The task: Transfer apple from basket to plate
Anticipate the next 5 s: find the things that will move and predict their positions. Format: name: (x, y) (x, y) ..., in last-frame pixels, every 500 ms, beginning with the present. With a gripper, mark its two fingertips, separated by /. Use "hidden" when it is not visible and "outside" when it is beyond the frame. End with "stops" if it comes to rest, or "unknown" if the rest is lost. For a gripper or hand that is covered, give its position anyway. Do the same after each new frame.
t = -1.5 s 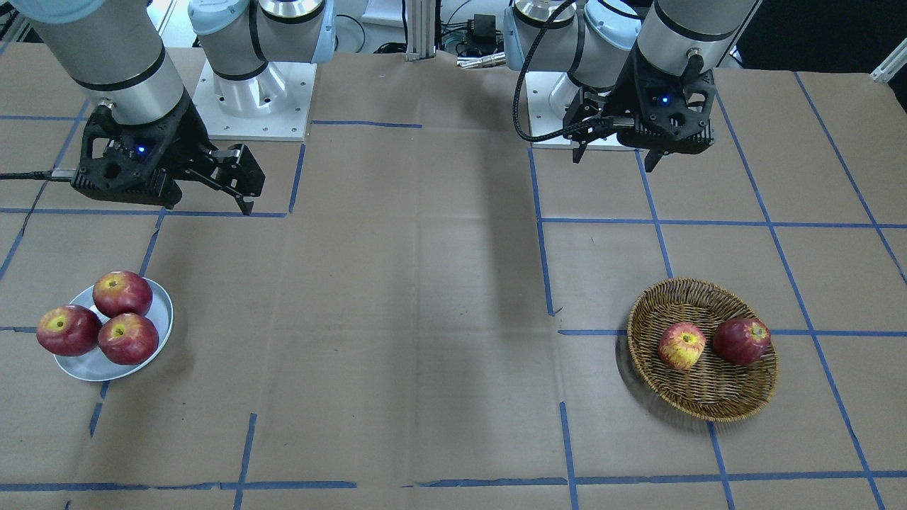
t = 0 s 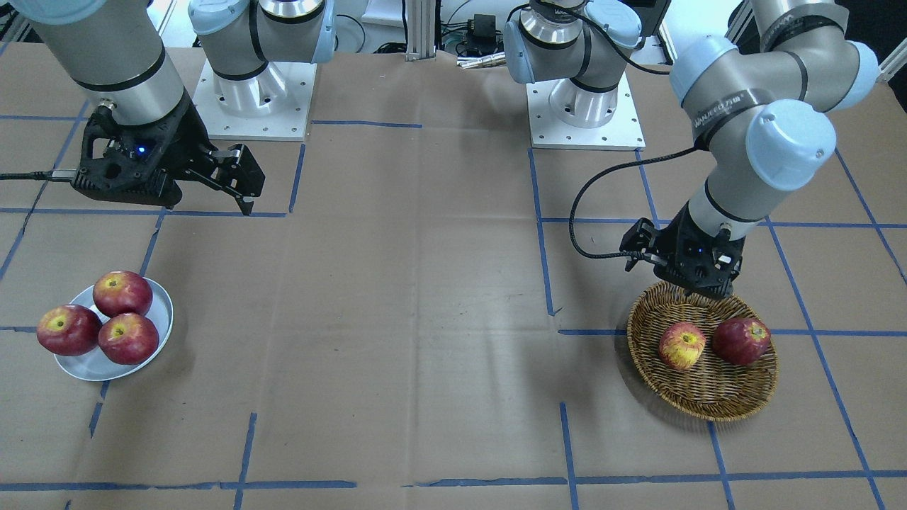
yellow-red apple: (682, 346) (682, 346) (682, 346) (682, 346) (682, 346) (668, 344) (645, 342) (563, 328) (473, 325) (414, 334) (412, 334)
robot's left gripper: (683, 289)/(629, 267) (699, 335)/(646, 311) (707, 360)/(655, 336) (700, 363)/(650, 339) (705, 361)/(659, 340) (697, 357)/(664, 342) (674, 354)/(645, 342) (576, 328)/(546, 322) (472, 329)/(444, 325) (432, 337)/(405, 333) (431, 336)/(401, 332)

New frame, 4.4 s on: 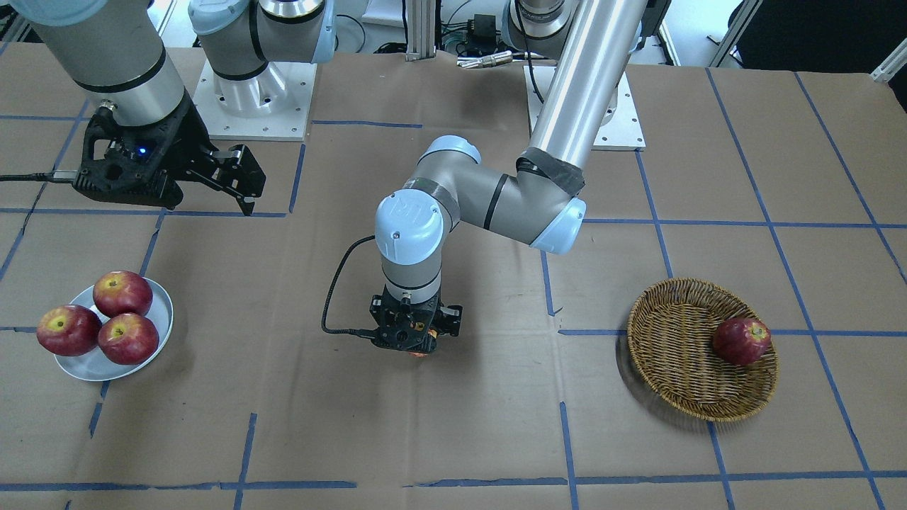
robot's left gripper: (434, 337)/(406, 333) (430, 336)/(402, 333) (437, 335)/(393, 328) (441, 323)/(388, 315) (505, 251)/(442, 246) (583, 203)/(515, 197) (591, 208)/(525, 197) (603, 193)/(537, 183) (621, 184)/(555, 177) (627, 185)/(561, 180) (628, 184)/(562, 179)
robot's right gripper: (248, 210)/(179, 204) (249, 210)/(179, 204) (248, 210)/(179, 204) (249, 210)/(179, 204) (250, 209)/(181, 204) (268, 221)/(198, 217) (379, 281)/(314, 277) (437, 327)/(379, 323) (434, 334)/(380, 335) stops

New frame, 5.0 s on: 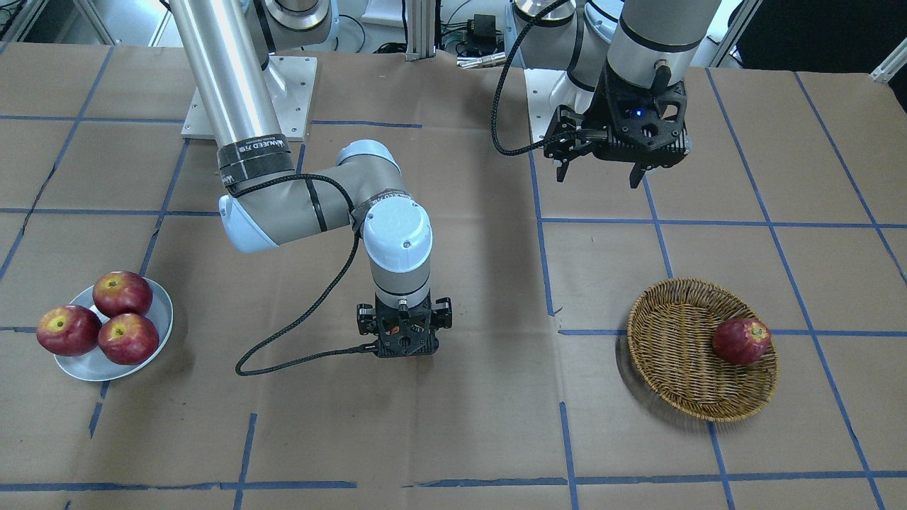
yellow-red apple: hidden hidden hidden hidden (210, 320) (144, 321) (78, 322) (78, 317) (81, 311) (83, 306) (86, 305)
robot's right gripper: (432, 331)/(382, 335) (425, 339)/(391, 342) (422, 344)/(390, 348) (370, 340)/(333, 342) (189, 312)/(145, 317) (91, 299)/(49, 308) (97, 322)/(57, 331) (104, 319)/(64, 329) (108, 312)/(68, 322) (107, 306)/(65, 317) (91, 297)/(21, 312)

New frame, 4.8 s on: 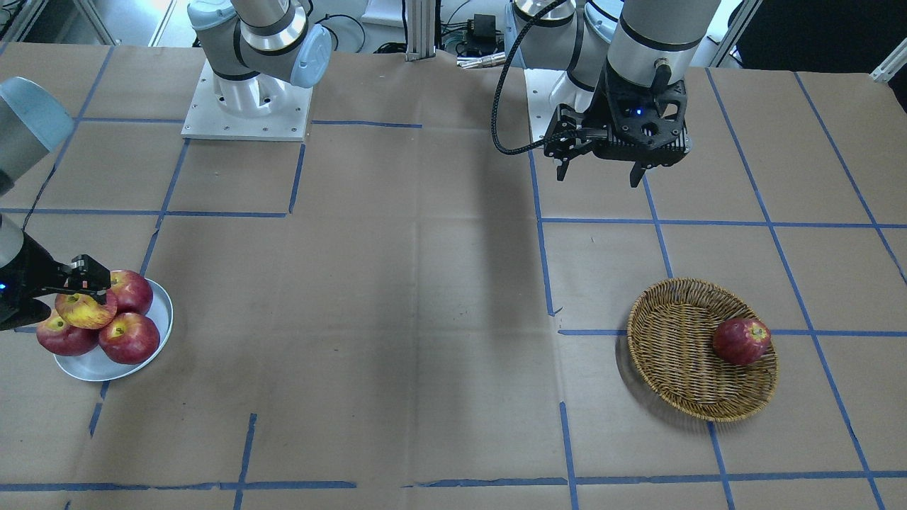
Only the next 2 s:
robot's right gripper: (102, 301)/(36, 316) (76, 280)/outside (182, 224)/(104, 231) (240, 198)/(166, 203) (240, 198)/(167, 203)

